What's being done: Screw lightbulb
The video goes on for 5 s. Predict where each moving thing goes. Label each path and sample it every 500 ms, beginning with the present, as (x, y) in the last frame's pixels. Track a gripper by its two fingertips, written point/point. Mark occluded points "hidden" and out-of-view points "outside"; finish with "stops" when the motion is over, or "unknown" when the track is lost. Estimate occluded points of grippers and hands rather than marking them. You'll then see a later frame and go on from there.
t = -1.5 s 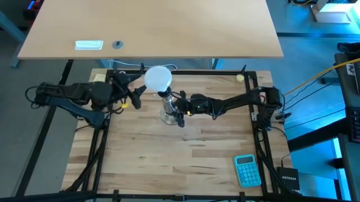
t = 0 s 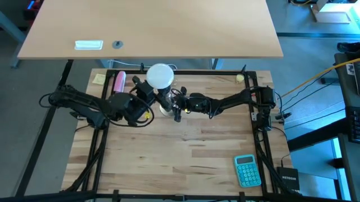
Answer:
white light bulb: (160, 77) (157, 86) (155, 95) (152, 99) (151, 85) (151, 72) (152, 65) (153, 67) (151, 68) (150, 68) (152, 76)
silver lamp base with black socket: (167, 103) (169, 112) (172, 121) (173, 126) (171, 114) (170, 103) (169, 97) (169, 98) (169, 98) (169, 97) (172, 106)
robot's left gripper: (164, 75)/(169, 79) (163, 81)/(167, 86) (173, 99)/(173, 106) (173, 102)/(170, 111) (168, 88)/(167, 102) (150, 72)/(156, 84) (153, 84)/(162, 94) (151, 78)/(161, 87) (149, 67)/(161, 75) (153, 63)/(161, 70) (159, 72)/(163, 79)
robot's right gripper: (165, 105)/(166, 100) (165, 117)/(165, 111) (172, 133)/(169, 128) (170, 135)/(168, 130) (166, 121)/(166, 115) (167, 107)/(167, 102) (168, 100)/(169, 94) (168, 100)/(168, 95) (168, 99)/(169, 94) (168, 99)/(169, 94) (168, 105)/(168, 99)

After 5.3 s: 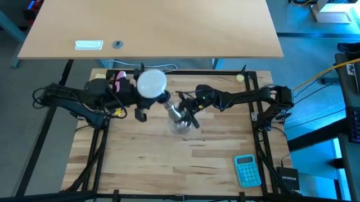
white light bulb: (152, 84) (152, 107) (156, 99) (154, 87) (151, 74) (148, 64) (152, 72) (155, 91) (159, 106) (161, 111) (151, 91)
silver lamp base with black socket: (175, 116) (179, 133) (177, 123) (175, 112) (173, 99) (171, 90) (173, 97) (179, 119) (182, 133) (181, 131) (179, 113)
robot's left gripper: (166, 84)/(167, 92) (170, 109)/(166, 117) (170, 97)/(165, 112) (151, 74)/(156, 86) (151, 65)/(160, 74) (154, 58)/(165, 64) (160, 63)/(165, 67) (174, 89)/(176, 96) (176, 116)/(173, 124) (178, 107)/(173, 123) (168, 93)/(167, 109)
robot's right gripper: (173, 122)/(171, 117) (179, 140)/(176, 136) (174, 129)/(171, 124) (172, 102)/(173, 96) (173, 94)/(175, 89) (173, 94)/(175, 89) (172, 97)/(174, 92) (178, 128)/(175, 124) (185, 147)/(181, 143) (179, 138)/(176, 133) (177, 115)/(176, 110)

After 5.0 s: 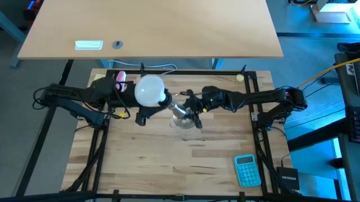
white light bulb: (151, 91) (163, 65) (166, 61) (169, 58) (170, 57) (170, 57) (171, 67) (172, 82) (170, 98) (169, 99) (174, 75)
silver lamp base with black socket: (179, 113) (179, 99) (177, 95) (175, 92) (175, 91) (175, 91) (177, 100) (180, 115) (181, 127) (179, 126) (181, 108)
robot's left gripper: (168, 93)/(167, 109) (154, 73)/(159, 87) (156, 70)/(165, 81) (160, 66)/(172, 74) (163, 56)/(178, 63) (167, 56)/(175, 59) (169, 62)/(175, 66) (184, 84)/(186, 92) (183, 108)/(179, 115) (186, 101)/(179, 114) (174, 79)/(174, 96)
robot's right gripper: (177, 115)/(176, 110) (177, 103)/(176, 98) (172, 94)/(173, 89) (171, 92)/(173, 87) (171, 93)/(173, 88) (171, 93)/(173, 88) (170, 100)/(171, 94) (176, 120)/(174, 115) (183, 141)/(179, 136) (176, 131)/(174, 125) (177, 113)/(177, 107)

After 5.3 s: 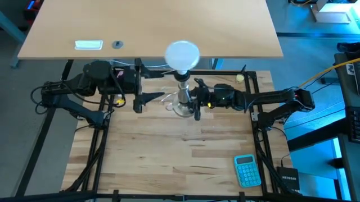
white light bulb: (182, 57) (161, 56) (163, 56) (165, 56) (169, 69) (172, 86) (176, 103) (171, 73) (165, 63) (160, 58) (166, 56)
silver lamp base with black socket: (183, 97) (180, 91) (179, 91) (178, 92) (180, 102) (182, 115) (185, 127) (183, 104) (181, 95) (179, 89) (179, 90)
robot's left gripper: (165, 76)/(165, 92) (160, 63)/(168, 75) (161, 52)/(173, 61) (167, 55)/(173, 60) (182, 78)/(183, 86) (184, 115)/(179, 123) (187, 102)/(181, 117) (166, 76)/(169, 91) (157, 64)/(164, 77) (160, 54)/(172, 63) (170, 55)/(175, 60)
robot's right gripper: (179, 102)/(180, 96) (179, 94)/(181, 90) (175, 94)/(177, 90) (175, 94)/(177, 90) (178, 119)/(176, 113) (191, 145)/(187, 141) (182, 133)/(179, 127) (180, 109)/(180, 103) (182, 93)/(184, 88) (178, 92)/(180, 87) (178, 92)/(180, 87)

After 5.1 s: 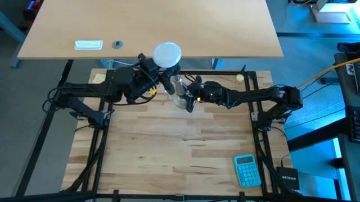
white light bulb: (167, 56) (165, 84) (168, 98) (168, 89) (167, 95) (166, 98) (168, 95) (166, 94) (162, 94) (164, 94) (167, 93)
silver lamp base with black socket: (179, 90) (182, 118) (182, 123) (182, 115) (181, 119) (179, 122) (178, 121) (178, 119) stops
robot's left gripper: (172, 57)/(177, 62) (182, 87)/(181, 94) (182, 98)/(179, 108) (161, 83)/(162, 98) (172, 105)/(174, 116) (174, 113)/(176, 123) (177, 109)/(181, 117) (178, 112)/(180, 117) (178, 109)/(180, 114) stops
robot's right gripper: (177, 94)/(179, 89) (179, 123)/(177, 118) (179, 128)/(176, 122) (181, 110)/(180, 105) (179, 123)/(178, 118) (174, 125)/(174, 120) (174, 125)/(174, 120) (178, 128)/(177, 118) (190, 103)/(192, 90) (169, 106)/(170, 91) (168, 98)/(169, 90)

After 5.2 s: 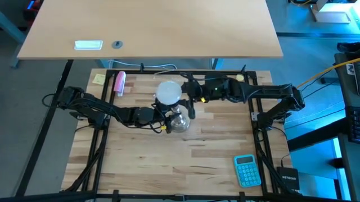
white light bulb: (169, 93) (171, 107) (171, 100) (171, 90) (170, 86) (174, 91) (177, 97) (180, 102) (183, 108) (182, 104) (178, 95)
silver lamp base with black socket: (178, 117) (178, 130) (178, 124) (177, 118) (177, 114) (178, 118) (177, 124) (177, 131) (177, 137) (177, 134) (175, 121)
robot's left gripper: (178, 109)/(180, 114) (182, 129)/(182, 134) (180, 116)/(181, 121) (179, 109)/(181, 114) (178, 105)/(180, 109) (178, 108)/(180, 113) (183, 130)/(182, 135) (183, 128)/(182, 133) (183, 130)/(182, 135) (183, 126)/(183, 131) (178, 111)/(180, 116)
robot's right gripper: (169, 101)/(169, 95) (181, 123)/(179, 121) (188, 102)/(187, 94) (187, 96)/(187, 85) (167, 99)/(168, 89) (166, 98)/(166, 92) (181, 126)/(176, 121) (179, 123)/(172, 111) (184, 119)/(177, 108) (178, 114)/(175, 109) (172, 102)/(173, 96)

